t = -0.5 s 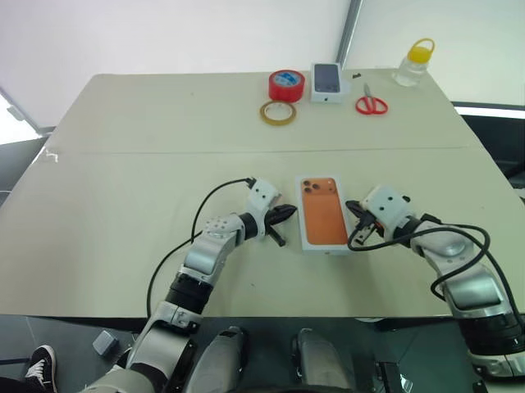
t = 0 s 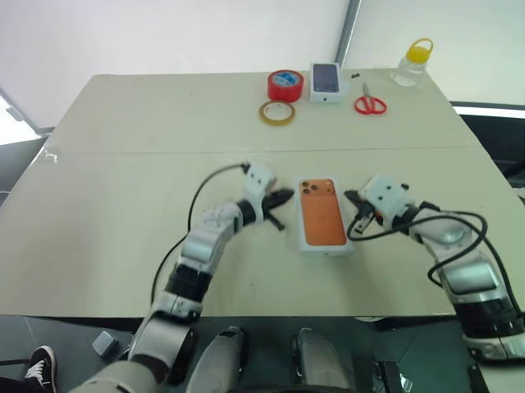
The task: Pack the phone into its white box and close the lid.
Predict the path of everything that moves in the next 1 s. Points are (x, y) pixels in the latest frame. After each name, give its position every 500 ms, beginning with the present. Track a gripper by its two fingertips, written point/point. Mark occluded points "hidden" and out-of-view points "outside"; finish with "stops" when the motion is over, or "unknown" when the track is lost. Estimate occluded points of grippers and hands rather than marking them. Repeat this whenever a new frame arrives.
left gripper: (294, 191)/(294, 193) (309, 187)/(309, 190) (300, 212)/(300, 214)
right gripper: (345, 192)/(345, 195) (326, 192)/(325, 195) (329, 229)/(327, 233)

